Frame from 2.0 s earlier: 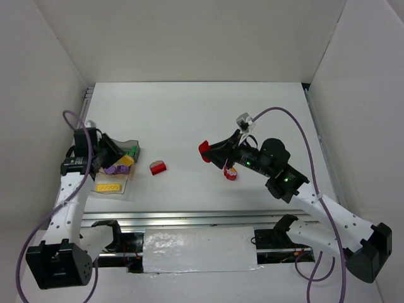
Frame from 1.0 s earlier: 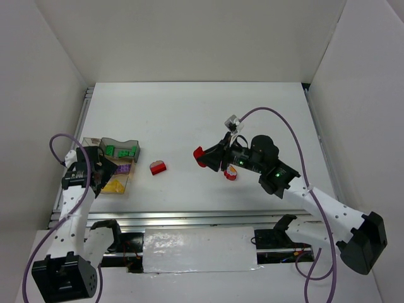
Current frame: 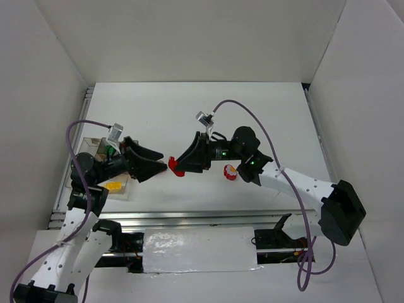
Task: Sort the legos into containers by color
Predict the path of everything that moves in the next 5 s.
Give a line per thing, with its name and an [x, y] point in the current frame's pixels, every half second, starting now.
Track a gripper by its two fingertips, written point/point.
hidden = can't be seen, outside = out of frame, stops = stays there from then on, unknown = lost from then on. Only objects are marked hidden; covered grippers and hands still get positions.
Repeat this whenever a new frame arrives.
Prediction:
rounded red lego brick: [176, 166] [169, 167] [166, 156] [107, 147] hidden hidden hidden [86, 166] [86, 166] hidden hidden
long red lego brick: hidden [158, 169] [158, 169] [158, 169] [158, 169] [158, 169] [158, 169] [158, 169] [159, 169] [159, 169] [175, 166]
robot's left gripper: [163, 155]/[167, 164] [165, 159]/[166, 163] [160, 147]/[163, 151] [94, 142]/[102, 137] [71, 147]/[77, 144] [67, 154]/[79, 148] [121, 137]/[142, 135] [150, 159]/[171, 161] [149, 159]/[169, 161] [151, 167]/[170, 169] [158, 170]/[168, 170]
robot's right gripper: [174, 167]/[174, 163] [167, 168]/[166, 164] [167, 168]/[168, 159] [193, 153]/[204, 146] [194, 162]/[204, 154] [194, 165]/[204, 156] [201, 161]/[214, 154] [210, 164]/[224, 156] [206, 169]/[219, 161] stops

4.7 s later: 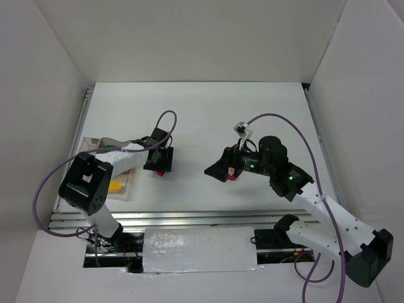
long red lego brick: [161, 169] [183, 165] [195, 164] [197, 165] [197, 165] [204, 178] [206, 187] [204, 188] [202, 185] [204, 179] [206, 174]
purple lego brick: hidden hidden hidden hidden [194, 162] [198, 175] [200, 184] [199, 186] [196, 183] [173, 164] hidden
robot's left gripper: [154, 169]/[168, 170] [164, 168]/[175, 169] [193, 168]/[202, 175] [193, 163]/[201, 170] [185, 158]/[201, 171] [193, 169]/[202, 188] [199, 180]/[202, 193] [200, 181]/[202, 190] [196, 180]/[198, 189] [181, 161]/[186, 168] [116, 150]/[124, 145]
robot's right gripper: [205, 170]/[217, 162] [206, 163]/[220, 160] [201, 151]/[211, 153] [195, 157]/[201, 158] [192, 160]/[196, 159] [202, 173]/[202, 166] [205, 184]/[202, 176] [203, 186]/[200, 177] [202, 186]/[198, 171] [202, 180]/[201, 173] [206, 167]/[208, 162]

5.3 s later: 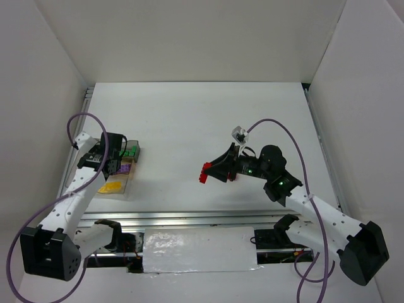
long red lego brick: [205, 172] [205, 173] [202, 172] [196, 171] hidden hidden hidden [89, 151] [91, 152] hidden hidden
robot's left gripper: [105, 167]/[111, 160] [105, 170]/[115, 155] [128, 152]/[144, 141] [186, 165]/[188, 181] [194, 177]/[194, 181] [137, 132]/[146, 129] [77, 151]/[84, 146] [80, 156]/[87, 152] [78, 163]/[95, 154] [93, 142]/[115, 133] [113, 156]/[136, 152]
robot's right gripper: [204, 170]/[207, 165] [204, 172]/[206, 166] [202, 169]/[205, 165] [197, 167]/[198, 162] [191, 169]/[191, 164] [207, 149]/[217, 143] [209, 158]/[221, 152] [207, 161]/[218, 155] [206, 162]/[217, 157] [213, 158]/[230, 157] [221, 168]/[240, 166]

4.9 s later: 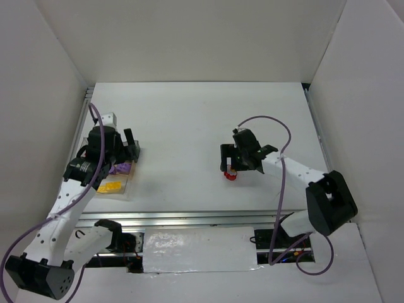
red lego with flower print: [230, 172] [229, 171] [219, 166] [206, 157] [200, 153] [194, 152] hidden hidden hidden hidden hidden
robot's left gripper: [112, 153]/[135, 148] [116, 158]/[138, 155] [151, 159]/[167, 162] [190, 157]/[199, 170] [190, 153]/[200, 165] [194, 155]/[199, 160] [121, 141]/[130, 138] [82, 147]/[92, 144] [84, 157]/[93, 154] [74, 163]/[94, 155] [70, 153]/[91, 142]
robot's right gripper: [222, 168]/[241, 167] [224, 173]/[235, 172] [213, 160]/[223, 161] [203, 149]/[211, 155] [199, 148]/[206, 154] [192, 146]/[200, 151] [231, 136]/[242, 149] [232, 147]/[246, 156] [225, 151]/[240, 158] [219, 154]/[235, 160] [221, 153]/[239, 157]

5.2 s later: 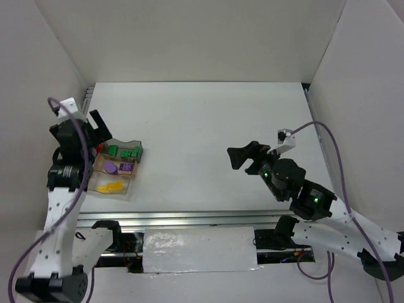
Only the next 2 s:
robot's left gripper: [76, 134]/[101, 125] [70, 165]/[97, 159] [68, 179]/[95, 171] [56, 183]/[83, 172] [55, 184]/[81, 172]
robot's right gripper: [230, 148]/[249, 150] [285, 153]/[304, 154] [307, 171]/[321, 168] stops

